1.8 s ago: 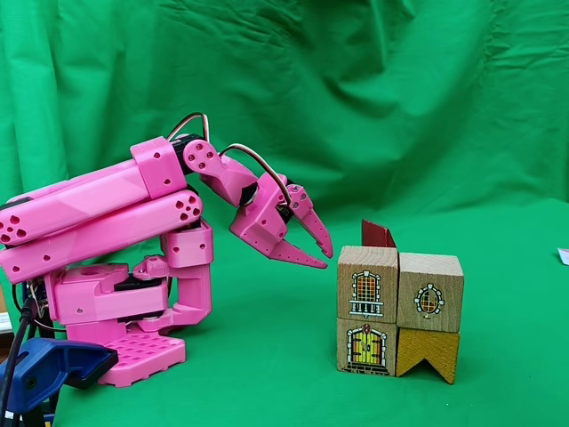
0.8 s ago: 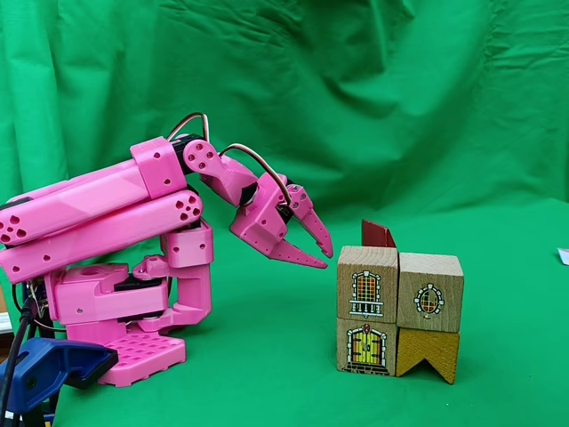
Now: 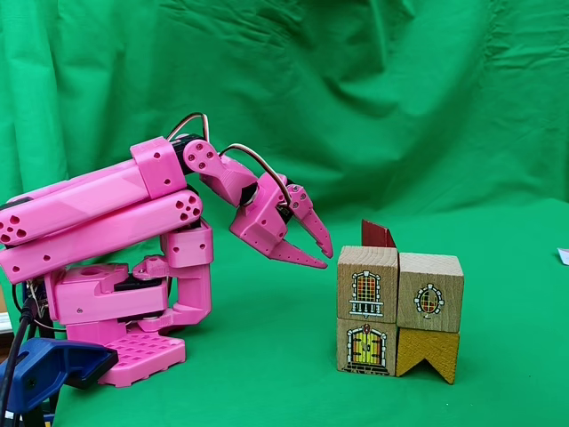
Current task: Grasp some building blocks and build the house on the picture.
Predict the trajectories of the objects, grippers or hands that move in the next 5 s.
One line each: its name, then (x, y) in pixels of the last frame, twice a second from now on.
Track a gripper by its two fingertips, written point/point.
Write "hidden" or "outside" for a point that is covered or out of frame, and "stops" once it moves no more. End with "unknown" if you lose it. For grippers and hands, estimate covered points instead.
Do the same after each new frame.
red wedge block: (379, 278) (379, 278) (379, 278) (379, 278) (379, 278) (379, 278) (376, 277) (372, 275) (364, 281) (354, 290) (344, 300)
pink robot gripper: (326, 266)/(331, 257) (330, 247)/(334, 238) (333, 229)/(338, 219) (347, 177)/(351, 167) (360, 152)/(364, 143) (394, 176)/(398, 167) (403, 206)/(408, 198) (386, 229)/(392, 221) (372, 240)/(377, 233) (360, 244)/(365, 236) (348, 248)/(352, 240)

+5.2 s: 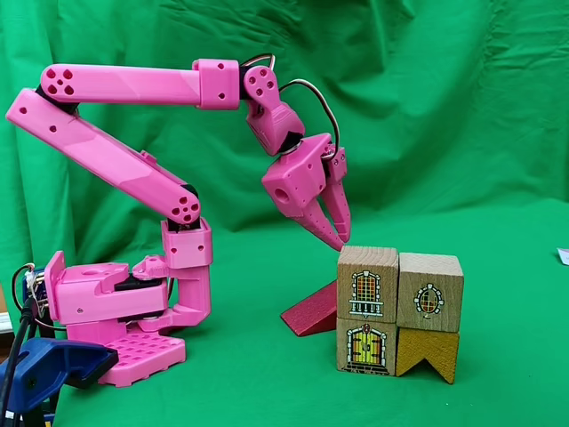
pink robot gripper: (343, 250)/(347, 241) (338, 264)/(337, 255) (328, 282)/(324, 275) (337, 284)/(330, 279) (348, 280)/(333, 273) (352, 288)/(331, 275) (361, 285)/(338, 274) (365, 281)/(342, 272) (374, 271)/(351, 266) (376, 273)/(352, 268) (365, 292)/(340, 278)

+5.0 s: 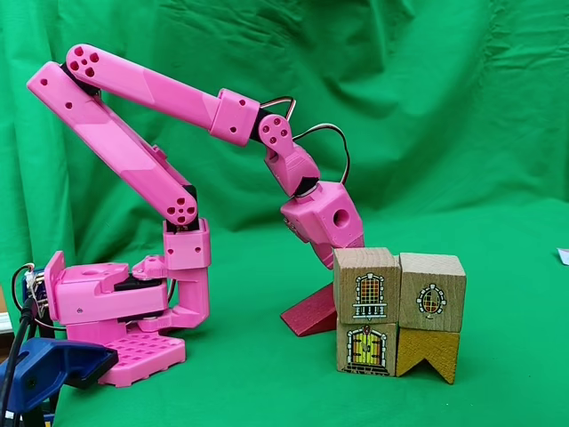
red wedge block: (340, 303) (340, 303) (340, 303) (340, 303) (340, 304) (343, 300) (346, 272) (356, 231) (365, 189) (401, 139) (423, 130)
pink robot gripper: (365, 292)/(340, 278) (369, 291)/(343, 279) (369, 304)/(338, 286) (385, 299)/(353, 286) (384, 299)/(357, 285) (382, 291)/(364, 281) (382, 255)/(361, 251) (384, 206)/(361, 208) (389, 160)/(364, 164) (419, 104)/(396, 114) (442, 91)/(417, 103)

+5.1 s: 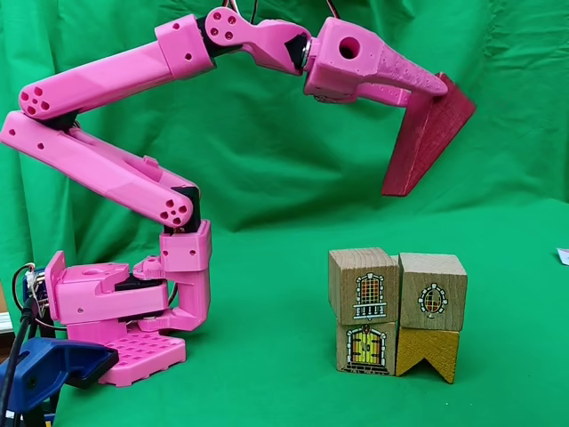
red wedge block: (427, 130) (413, 164) (413, 186) (407, 193) (407, 198) (410, 204) (409, 212) (408, 218) (407, 224) (409, 231) (416, 240)
pink robot gripper: (446, 91)/(421, 103) (440, 130)/(416, 138) (445, 157)/(422, 159) (441, 165)/(419, 166) (441, 172)/(420, 172) (444, 180)/(424, 178) (444, 190)/(426, 186) (444, 198)/(426, 192) (444, 205)/(427, 197) (444, 208)/(427, 198) (445, 206)/(427, 193)

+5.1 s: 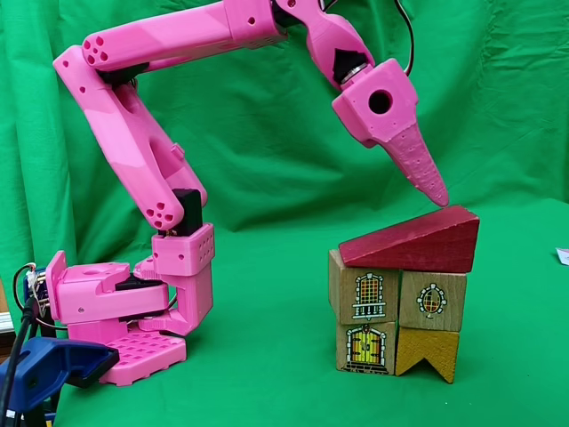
pink robot gripper: (445, 206)/(427, 192) (443, 165)/(424, 158) (411, 158)/(395, 152) (379, 150)/(366, 146) (350, 188)/(339, 180) (343, 196)/(333, 187) (343, 189)/(333, 181) (335, 208)/(324, 198) (327, 233)/(316, 221) (311, 254)/(302, 239) (303, 266)/(295, 250)

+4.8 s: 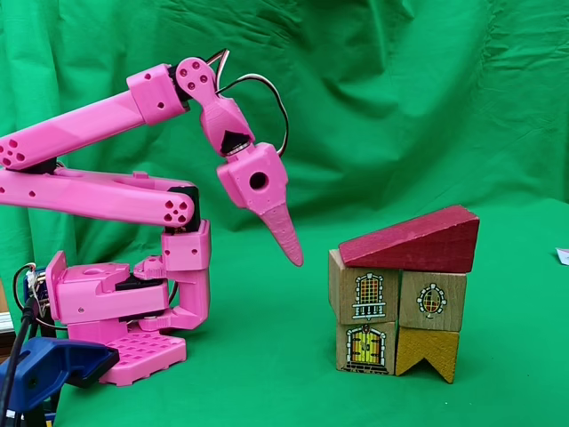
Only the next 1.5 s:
pink robot gripper: (300, 265)/(292, 249) (308, 266)/(300, 250) (317, 267)/(308, 251) (325, 269)/(316, 253)

